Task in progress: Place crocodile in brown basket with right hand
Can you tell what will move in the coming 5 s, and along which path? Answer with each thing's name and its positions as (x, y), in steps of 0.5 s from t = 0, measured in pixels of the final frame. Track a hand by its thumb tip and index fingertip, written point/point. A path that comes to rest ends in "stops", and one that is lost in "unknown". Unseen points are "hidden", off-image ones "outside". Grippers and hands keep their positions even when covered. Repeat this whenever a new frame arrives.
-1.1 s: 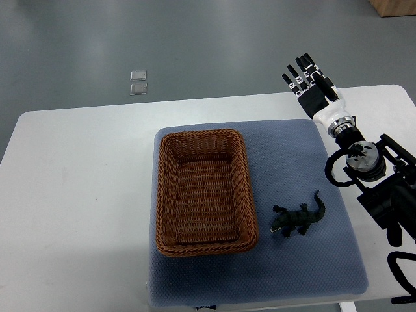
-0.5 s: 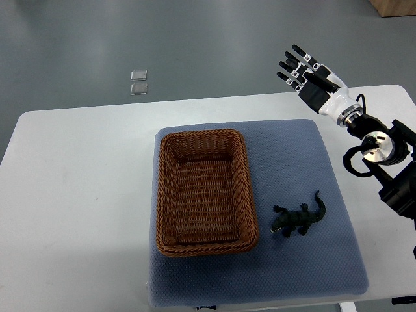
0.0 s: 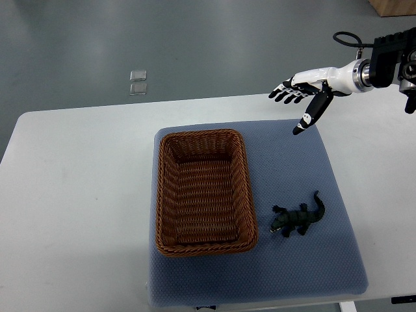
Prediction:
dark green toy crocodile: (298, 218) (298, 218) (298, 218) (298, 218) (298, 218) (298, 218) (298, 218) (297, 215) (296, 213) (284, 189) (265, 157)
black and white robot hand: (295, 132)/(270, 97) (327, 135)/(293, 101) (326, 177)/(288, 144) (320, 202)/(279, 171) (317, 213)/(277, 181) (315, 221)/(278, 188) (314, 228)/(278, 195) (314, 226)/(284, 200) (314, 221)/(290, 204) (304, 198)/(281, 183) (287, 164)/(262, 150)

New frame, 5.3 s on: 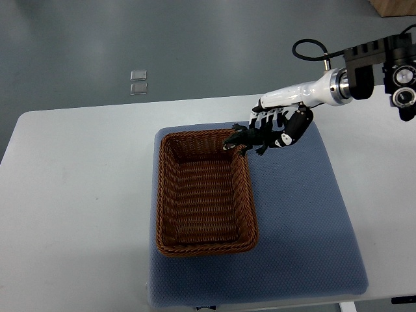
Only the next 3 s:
dark green toy crocodile: (254, 137) (216, 158) (196, 175) (201, 184) (206, 187) stops
black and white robot hand: (276, 144)/(251, 131) (237, 164)/(214, 151) (215, 179)/(194, 167) (221, 185)/(195, 166) (225, 150)/(201, 114) (244, 78)/(243, 46) (278, 48)/(287, 36)

